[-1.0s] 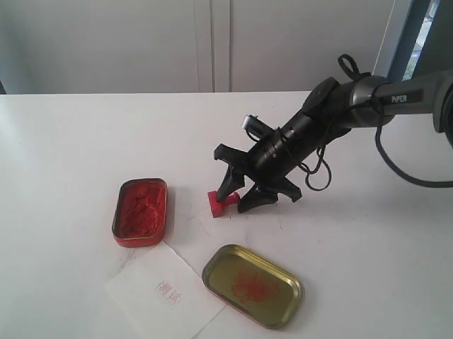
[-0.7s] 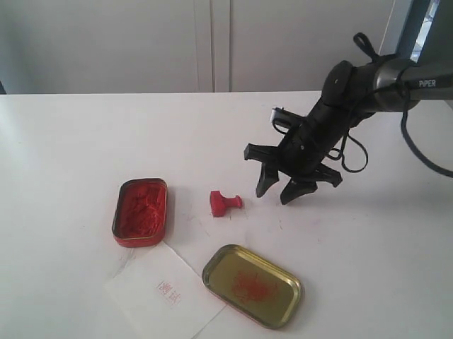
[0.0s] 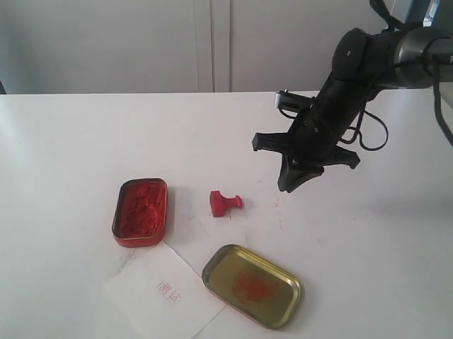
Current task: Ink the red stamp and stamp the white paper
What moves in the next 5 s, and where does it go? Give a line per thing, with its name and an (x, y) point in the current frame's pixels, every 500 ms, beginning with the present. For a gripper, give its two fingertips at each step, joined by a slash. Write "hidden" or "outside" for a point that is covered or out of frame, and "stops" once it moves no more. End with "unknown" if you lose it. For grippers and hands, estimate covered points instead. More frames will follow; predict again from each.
robot's right gripper: (278, 190)/(282, 191) (317, 188)/(318, 188) (400, 185)/(400, 185) outside outside outside outside outside outside stops

